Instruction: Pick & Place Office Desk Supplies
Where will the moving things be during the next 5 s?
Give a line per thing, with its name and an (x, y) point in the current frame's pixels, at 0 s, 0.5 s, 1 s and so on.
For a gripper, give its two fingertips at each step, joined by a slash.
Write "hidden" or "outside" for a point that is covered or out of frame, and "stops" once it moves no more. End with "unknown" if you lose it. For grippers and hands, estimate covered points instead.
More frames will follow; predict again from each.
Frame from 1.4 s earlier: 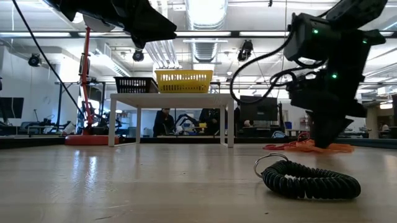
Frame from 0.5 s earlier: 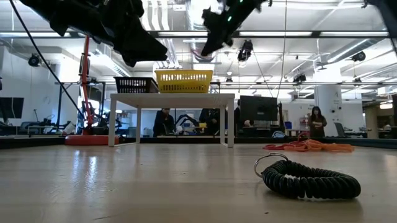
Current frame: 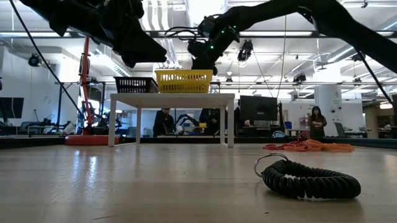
robot's right gripper: (188, 80)/(188, 80) (195, 56)/(198, 59) (227, 26)/(228, 30) (262, 10)/(263, 14) (269, 27)/(271, 29) (286, 93)/(289, 95) (301, 109)/(304, 110) (326, 116)/(330, 118) (338, 141)/(341, 141) (344, 149)/(344, 149) (298, 99)/(298, 100)

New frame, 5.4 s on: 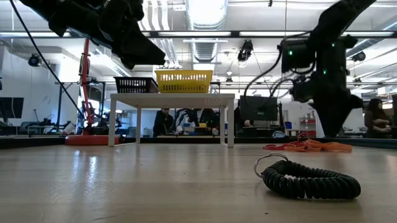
red rubber band: (299, 145) (299, 145) (299, 145) (299, 145) (299, 145) (299, 145) (299, 145) (299, 145) (299, 145) (295, 141) (261, 89)
robot's right gripper: (329, 136)/(333, 136) (327, 149)/(329, 149) (283, 85)/(283, 85) (184, 47)/(185, 47) (174, 77)/(176, 80) (215, 53)/(217, 55) (246, 68)/(249, 69) (283, 97)/(286, 99) (303, 134)/(307, 134) (303, 140)/(303, 140) (268, 75)/(268, 75)

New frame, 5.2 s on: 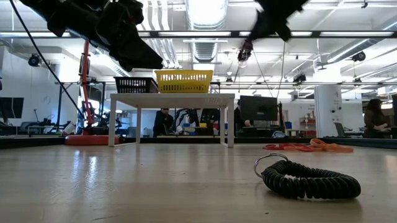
red rubber band: (243, 59) (189, 49) hidden hidden hidden hidden hidden hidden hidden hidden hidden
robot's right gripper: (247, 45)/(247, 45) (199, 30)/(199, 30) (183, 70)/(183, 70) (206, 69)/(209, 69) (255, 67)/(257, 68) (281, 105)/(284, 105) (293, 137)/(300, 137) (290, 149)/(296, 148) (290, 128)/(290, 128) (294, 138)/(298, 140) (287, 148)/(291, 149)

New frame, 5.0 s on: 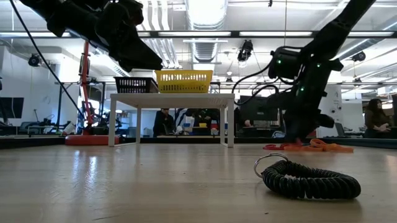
red rubber band: (290, 146) (290, 146) (290, 146) (284, 142) (271, 93) (279, 85) (293, 141) (300, 149) (285, 129) hidden hidden
red rubber band: (277, 147) (277, 147) (277, 147) (274, 145) (274, 119) (281, 123) (303, 156) (303, 156) (303, 156) (267, 149) (267, 149)
orange rubber band: (301, 148) (301, 148) (301, 148) (290, 142) (274, 78) (279, 61) (295, 152) (295, 152) (295, 152) (283, 154) (283, 155)
robot's right gripper: (287, 148)/(291, 149) (286, 129)/(286, 129) (289, 148)/(296, 148) (285, 138)/(285, 138) (267, 75)/(267, 75) (272, 52)/(272, 52) (289, 126)/(293, 131) (301, 144)/(305, 145) (287, 117)/(287, 117) outside outside

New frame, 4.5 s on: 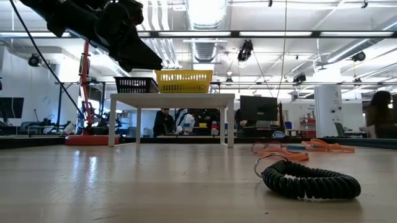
robot's right gripper: outside outside (189, 21)/(189, 21) (183, 63)/(183, 63) (192, 69)/(194, 71) (198, 64)/(199, 67) (196, 73)/(194, 71) (196, 82)/(195, 80) (196, 85)/(196, 85) (187, 64)/(187, 64) (194, 68)/(196, 68)

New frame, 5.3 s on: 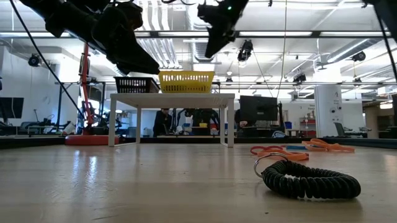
black coiled keychain: (309, 179) (309, 179) (309, 179) (296, 178) (252, 140) (201, 94) (178, 73) (174, 69) (171, 66) (155, 48) (140, 38)
robot's left gripper: (159, 73)/(158, 68) (159, 74)/(157, 69) (159, 74)/(157, 69) (159, 74)/(157, 69) (168, 59)/(169, 52) (151, 58)/(156, 53) (142, 75)/(147, 69) (163, 61)/(165, 53) (170, 61)/(170, 59) (159, 42)/(159, 42) (136, 33)/(137, 33)
robot's right gripper: (206, 57)/(208, 58) (239, 64)/(239, 65) (280, 133)/(263, 143) (280, 190)/(268, 189) (228, 98)/(229, 99) (202, 80)/(204, 80) (174, 54)/(175, 55) (174, 56)/(175, 56) (171, 55)/(172, 55) (173, 32)/(181, 37) (187, 61)/(195, 65)

